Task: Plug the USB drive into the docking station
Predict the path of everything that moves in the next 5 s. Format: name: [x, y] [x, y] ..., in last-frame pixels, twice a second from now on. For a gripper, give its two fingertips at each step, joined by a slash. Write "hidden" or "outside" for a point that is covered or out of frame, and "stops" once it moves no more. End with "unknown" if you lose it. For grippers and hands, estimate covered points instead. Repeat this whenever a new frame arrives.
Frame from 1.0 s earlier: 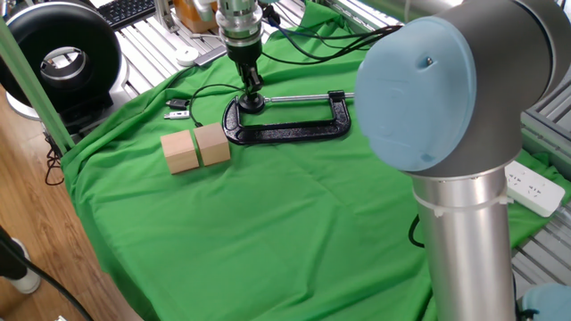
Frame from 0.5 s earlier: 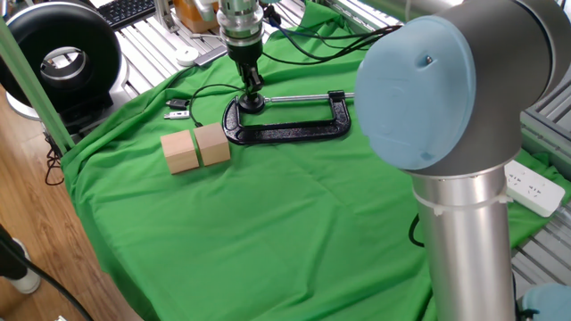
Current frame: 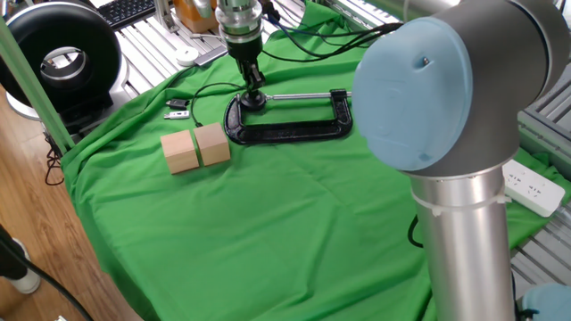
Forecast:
gripper: [253, 95]/[252, 94] [259, 98]/[249, 81] [258, 88]/[252, 76] [256, 70]/[256, 70] [258, 67]/[259, 66] [265, 62]/[266, 62] [267, 59]/[268, 59] [268, 60]/[269, 60] [273, 62]/[274, 62] [281, 64]/[281, 63] [279, 65]/[280, 65]

